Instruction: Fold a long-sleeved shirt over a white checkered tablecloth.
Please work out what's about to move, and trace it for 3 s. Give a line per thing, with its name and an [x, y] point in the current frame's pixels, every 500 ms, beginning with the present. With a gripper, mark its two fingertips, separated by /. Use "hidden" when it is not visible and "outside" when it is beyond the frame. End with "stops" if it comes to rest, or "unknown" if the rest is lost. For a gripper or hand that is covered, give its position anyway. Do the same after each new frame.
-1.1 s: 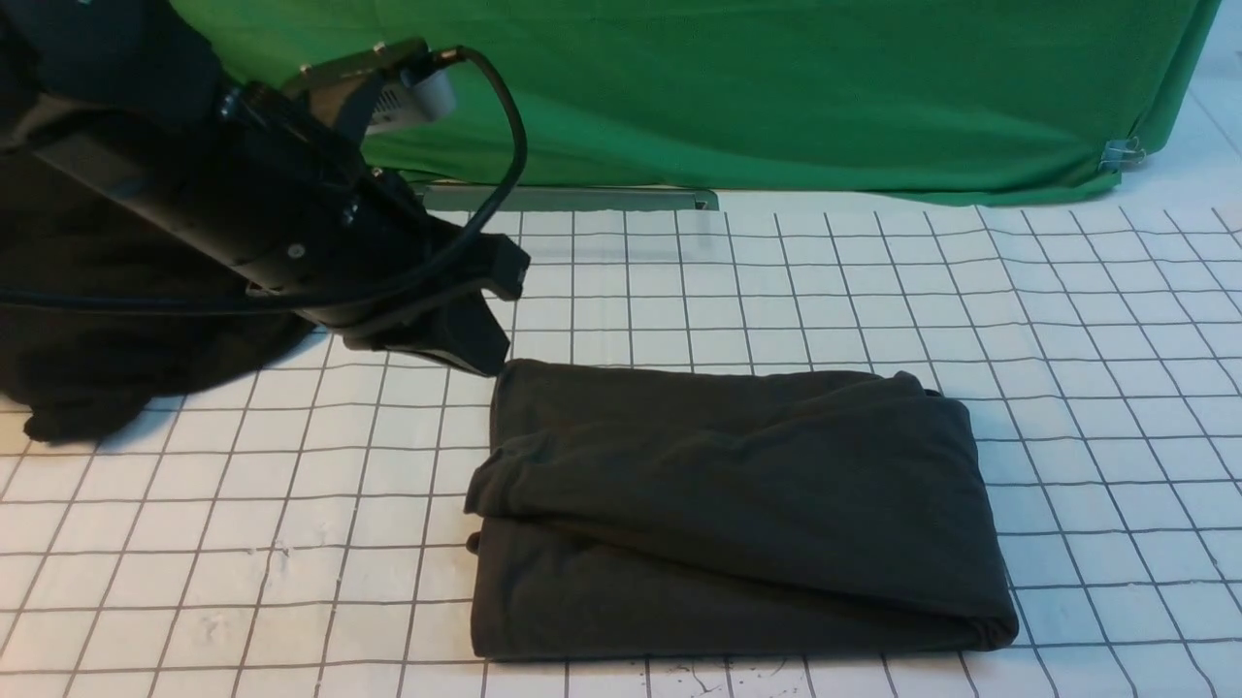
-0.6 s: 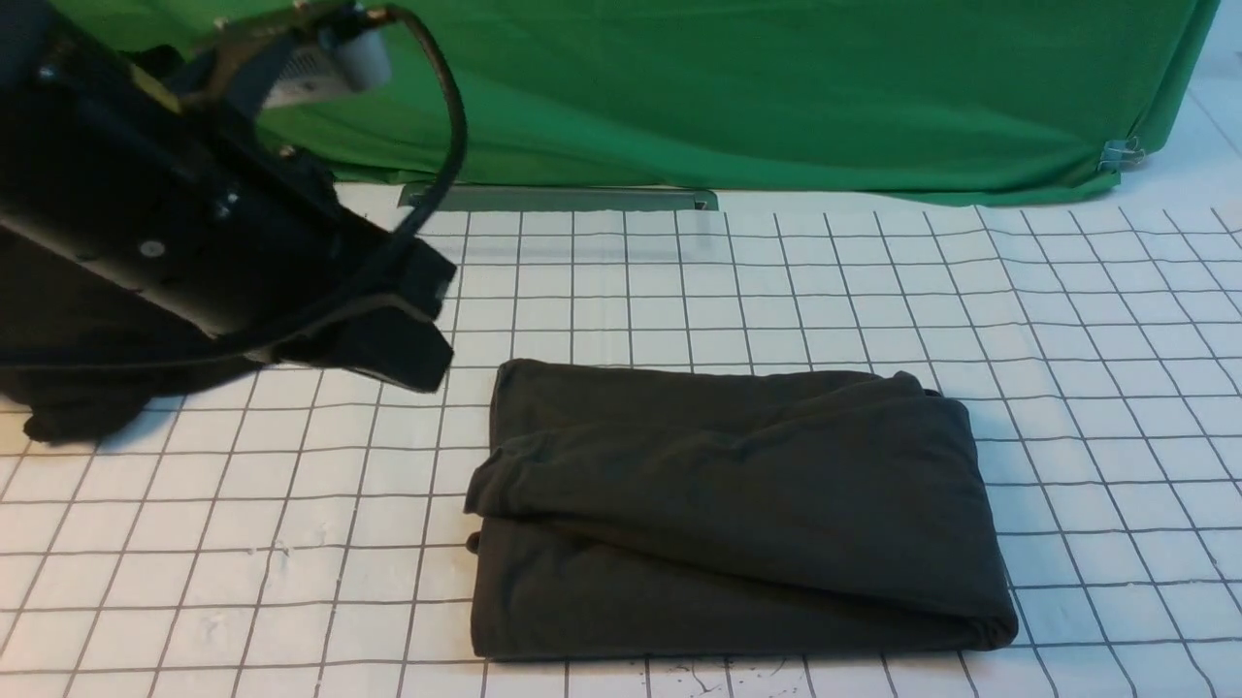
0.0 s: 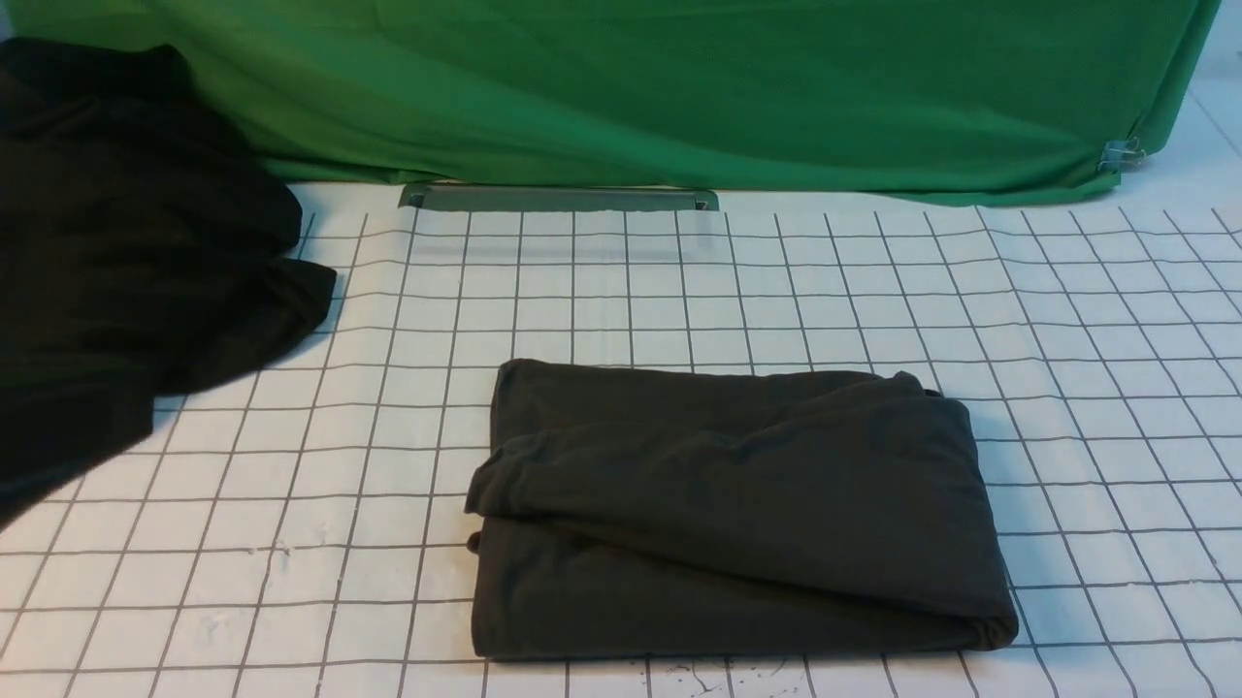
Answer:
robot's left gripper: [129, 391]/[129, 391] [18, 312]/[18, 312] [50, 349]/[50, 349] outside outside [13, 638]/[14, 638] [15, 638]/[16, 638]

